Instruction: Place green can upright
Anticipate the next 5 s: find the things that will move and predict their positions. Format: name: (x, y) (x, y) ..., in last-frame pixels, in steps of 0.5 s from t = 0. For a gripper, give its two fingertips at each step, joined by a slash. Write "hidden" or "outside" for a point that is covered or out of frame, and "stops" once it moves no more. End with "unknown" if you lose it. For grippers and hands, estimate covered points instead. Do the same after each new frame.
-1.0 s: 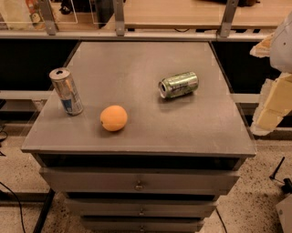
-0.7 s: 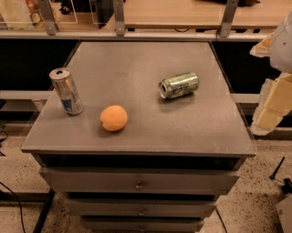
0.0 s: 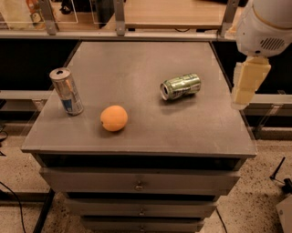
green can: (180, 87) (180, 86) (180, 86) (180, 86) (180, 86) (180, 86) (180, 86) (180, 86) (180, 86) (181, 84) (182, 75)
robot gripper: (238, 106)/(226, 35) (229, 94)/(204, 32) (221, 87)/(188, 36) (216, 90)/(182, 43) (209, 95)/(175, 50) (201, 101)/(169, 56) (194, 104)/(165, 61) (186, 107)/(161, 67) (178, 108)/(158, 74) (171, 101)/(160, 77) (171, 91)/(161, 67)

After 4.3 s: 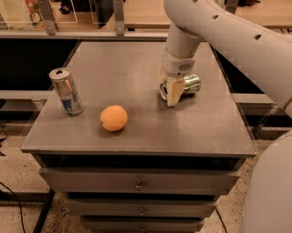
green can: (180, 86) (182, 78) (183, 69) (184, 63) (183, 62) (185, 67) (189, 68) (188, 68) (189, 70) (192, 74) (193, 78)
robot gripper: (172, 105)/(159, 80) (171, 94)/(161, 70) (171, 84)/(162, 60) (170, 76)/(163, 53) (169, 74)/(163, 50) (171, 72)/(169, 51) (176, 67)/(177, 47) (176, 66)/(178, 47) (178, 66)/(181, 48) (182, 68)/(186, 53) (185, 69)/(189, 56)

